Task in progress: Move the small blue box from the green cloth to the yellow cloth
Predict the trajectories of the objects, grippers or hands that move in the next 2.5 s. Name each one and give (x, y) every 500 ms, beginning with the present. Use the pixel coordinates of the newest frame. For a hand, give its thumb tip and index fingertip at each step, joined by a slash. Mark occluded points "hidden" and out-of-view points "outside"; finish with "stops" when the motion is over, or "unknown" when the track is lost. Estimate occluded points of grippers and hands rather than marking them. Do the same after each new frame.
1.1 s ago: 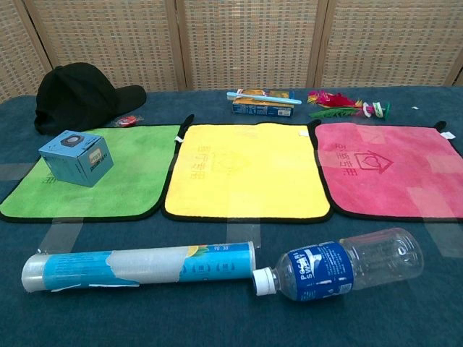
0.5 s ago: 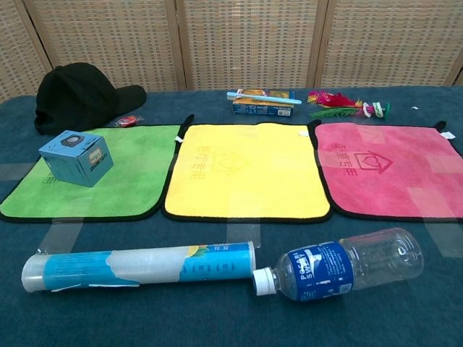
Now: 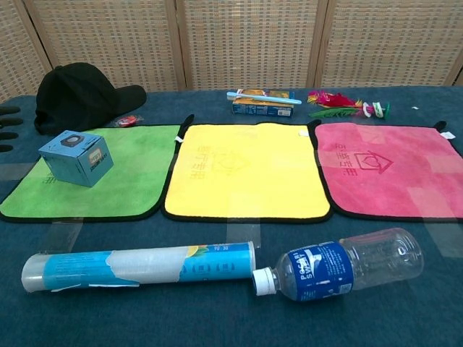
small blue box: (77, 158) (90, 157) (138, 151) (186, 148) (229, 150) (255, 153)
black robot hand: (1, 137)/(20, 109) (56, 139)/(76, 114) (111, 133)/(125, 109) (165, 133)/(174, 110) (213, 129)/(219, 108) (238, 121)/(244, 101)

